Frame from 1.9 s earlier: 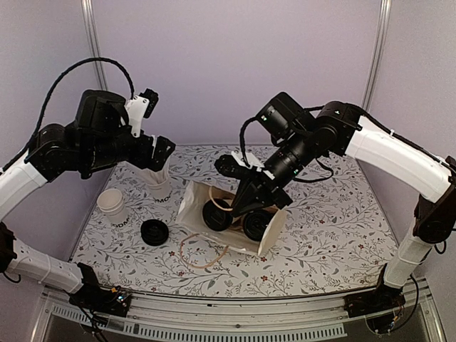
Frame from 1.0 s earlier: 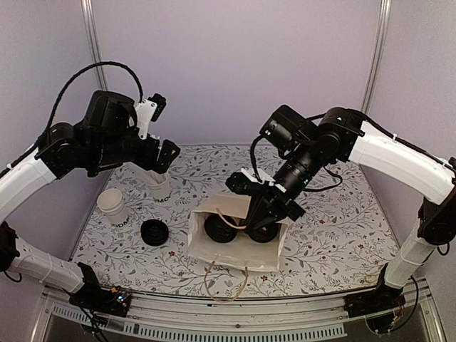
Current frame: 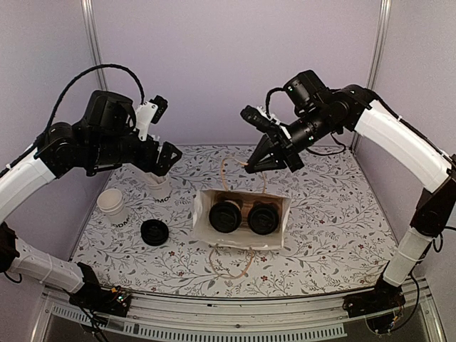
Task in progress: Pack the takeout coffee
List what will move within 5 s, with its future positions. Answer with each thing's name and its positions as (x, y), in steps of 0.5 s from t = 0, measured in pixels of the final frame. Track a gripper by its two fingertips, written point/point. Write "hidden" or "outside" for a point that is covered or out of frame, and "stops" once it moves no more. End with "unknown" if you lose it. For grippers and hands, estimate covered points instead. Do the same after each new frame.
cream paper bag: (242, 219) (247, 190) (249, 182) stops
white paper cup of straws: (160, 189) (160, 189) (160, 189) (160, 189) (160, 189) (160, 189) (167, 188) stops
white wrapped straw: (152, 170) (152, 170) (152, 170) (152, 170) (152, 170) (152, 170) (153, 163) (178, 155) (211, 146) (237, 139) hidden
white wrapped straw: (156, 172) (156, 172) (156, 172) (156, 172) (156, 172) (156, 172) (164, 172) stops
white wrapped straw: (147, 177) (147, 177) (147, 177) (147, 177) (147, 177) (147, 177) (154, 175) stops
robot's left gripper: (152, 141)/(180, 155) (150, 143)/(178, 156) (153, 150)/(180, 160) (140, 144)/(165, 146) (141, 165)/(160, 167) (152, 167)/(162, 169) (147, 156)/(147, 156) (122, 121)/(122, 121) (163, 108)/(163, 108) (224, 123)/(227, 124) (191, 113)/(210, 120)
robot's right gripper: (248, 170)/(247, 170) (254, 137)/(255, 137) (256, 132)/(258, 128) (266, 125)/(274, 113) (311, 158)/(321, 143) (310, 177)/(319, 162) (310, 177)/(319, 161) (309, 178)/(318, 162) stops

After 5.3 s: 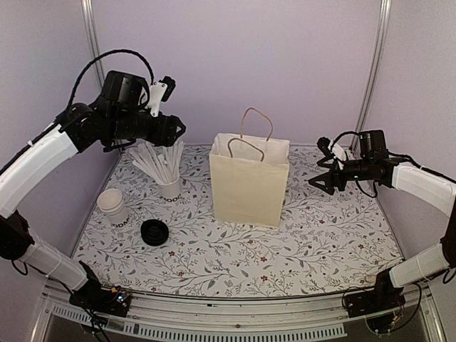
white wrapped straw: (166, 172) (166, 172) (166, 172) (166, 172) (163, 162) (154, 136) (150, 111) (195, 113) (242, 141) (249, 159) hidden
white wrapped straw: (157, 174) (157, 174) (157, 174) (157, 174) (152, 173) (140, 170) (135, 187) stops
robot's left gripper: (165, 123)/(185, 130) (152, 153)/(172, 161) (150, 153)/(162, 155) (153, 154)/(164, 156) (159, 156)/(159, 156) (135, 112)/(135, 112) (129, 90)/(129, 90) (165, 88)/(165, 88) (231, 119)/(231, 119) (238, 136)/(249, 138) (198, 115)/(218, 122)

